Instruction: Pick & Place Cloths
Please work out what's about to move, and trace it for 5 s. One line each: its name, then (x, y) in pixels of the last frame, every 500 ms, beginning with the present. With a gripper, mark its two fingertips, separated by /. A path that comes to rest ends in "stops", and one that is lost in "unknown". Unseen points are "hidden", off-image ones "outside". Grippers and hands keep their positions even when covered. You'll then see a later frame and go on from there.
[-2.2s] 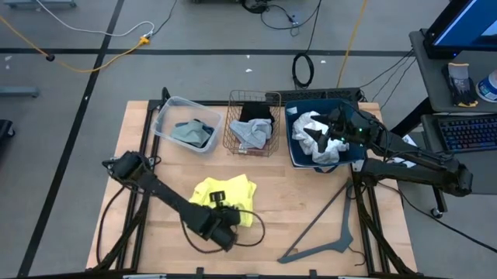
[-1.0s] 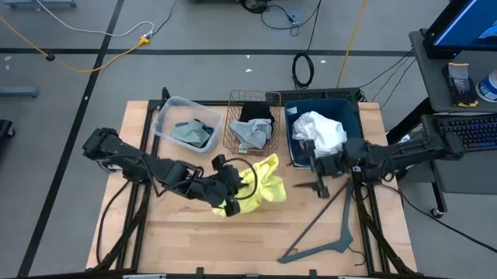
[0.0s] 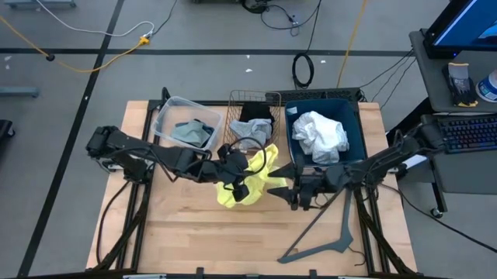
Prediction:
yellow cloth: (252, 179) (250, 181) (249, 182) (248, 184) (248, 179) (257, 158) (275, 137) (292, 115) (305, 103) (314, 104) (317, 108)
robot's left gripper: (252, 169)/(252, 170) (252, 175)/(252, 176) (251, 183)/(251, 184) (252, 187)/(252, 188) (253, 188)/(253, 189) (251, 191)/(252, 196) (234, 178)/(235, 183) (224, 170)/(226, 175) (220, 179)/(222, 183) (223, 188)/(224, 192) (223, 188)/(225, 192)
robot's right gripper: (267, 189)/(268, 174) (252, 177)/(252, 164) (254, 175)/(254, 161) (253, 176)/(253, 161) (253, 171)/(253, 166) (259, 155)/(260, 152) (272, 138)/(274, 135) (305, 106)/(308, 103) (315, 90)/(318, 88) (322, 92)/(325, 90) (325, 102)/(328, 100)

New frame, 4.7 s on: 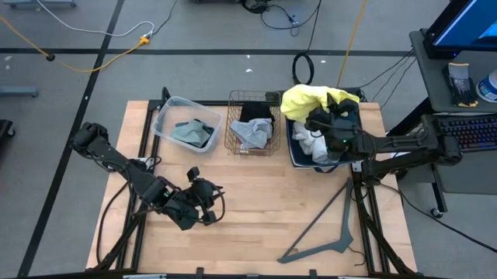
yellow cloth: (318, 105) (316, 110) (316, 112) (317, 110) (317, 109) (321, 103) (312, 102) (298, 101) (299, 109) (308, 123) (316, 134)
robot's right gripper: (325, 95)/(327, 94) (324, 107)/(327, 106) (325, 111)/(328, 110) (340, 106)/(344, 105) (336, 101)/(340, 100) (343, 92)/(347, 91) (323, 98)/(327, 96) (304, 89)/(307, 85) (310, 93)/(312, 90) (324, 106)/(326, 103) (326, 128)/(328, 125)

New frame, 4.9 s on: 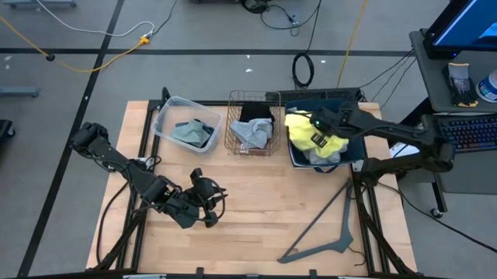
robot's left gripper: (226, 190)/(228, 195) (226, 190)/(228, 195) (228, 192)/(229, 197) (228, 193)/(229, 197) (228, 193)/(229, 198) (228, 193)/(229, 198) (228, 193)/(229, 198) (224, 196)/(225, 201) (222, 189)/(223, 194) (228, 175)/(229, 180) (232, 161)/(232, 166)
robot's right gripper: (326, 124)/(328, 122) (330, 135)/(332, 133) (328, 133)/(332, 129) (325, 139)/(333, 130) (325, 138)/(334, 129) (324, 140)/(333, 130) (325, 130)/(334, 121) (327, 137)/(332, 129) (332, 142)/(334, 134) (332, 138)/(332, 134) (332, 138)/(332, 138)

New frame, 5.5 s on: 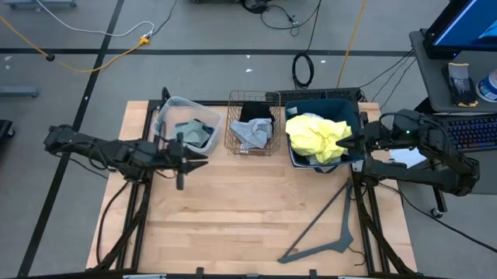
robot's left gripper: (209, 158)/(210, 162) (194, 158)/(194, 163) stops
robot's right gripper: (335, 143)/(335, 143) (337, 148)/(337, 147) (334, 157)/(334, 157) (317, 162)/(317, 162) (316, 174)/(316, 174) (312, 180)/(312, 180) stops

